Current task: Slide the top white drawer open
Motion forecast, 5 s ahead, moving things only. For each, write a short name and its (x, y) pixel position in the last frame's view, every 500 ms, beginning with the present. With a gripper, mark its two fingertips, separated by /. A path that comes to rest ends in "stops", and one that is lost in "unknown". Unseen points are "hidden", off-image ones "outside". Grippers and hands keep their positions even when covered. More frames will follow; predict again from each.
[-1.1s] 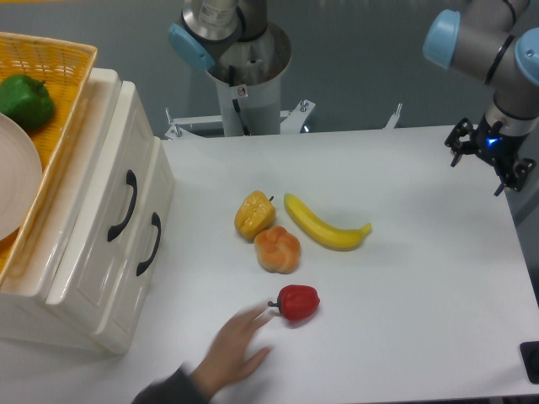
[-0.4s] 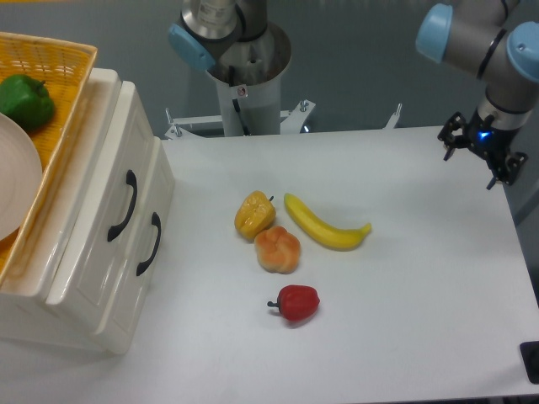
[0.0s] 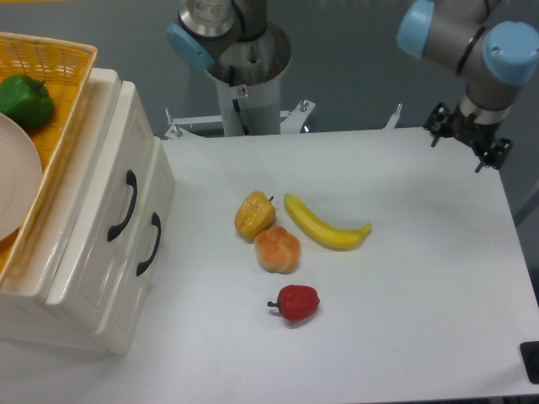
top white drawer: (45, 200) (45, 200) (45, 200) (45, 200) (45, 200) (45, 200) (45, 200) (46, 200) (55, 201) (66, 204) (83, 209)
gripper: (477, 164)/(436, 141) (408, 192)/(365, 173) (319, 209)/(273, 196) (235, 216)/(188, 199) (196, 219)/(147, 201) (179, 220)/(131, 201) (173, 224)/(125, 205) (175, 227)/(128, 209) (185, 228)/(138, 210) (195, 229)/(147, 212) (218, 239)/(170, 224)

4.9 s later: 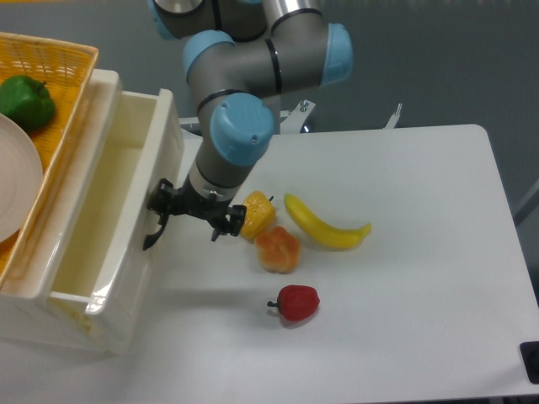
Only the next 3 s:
top white drawer: (77, 208) (104, 214) (126, 215) (147, 217) (153, 218) stops
gripper: (212, 235)/(164, 220) (242, 241)/(195, 228) (262, 241)/(214, 230) (285, 241)/(237, 231) (291, 242)/(244, 232) (299, 241)/(253, 231) (398, 224)/(347, 210)

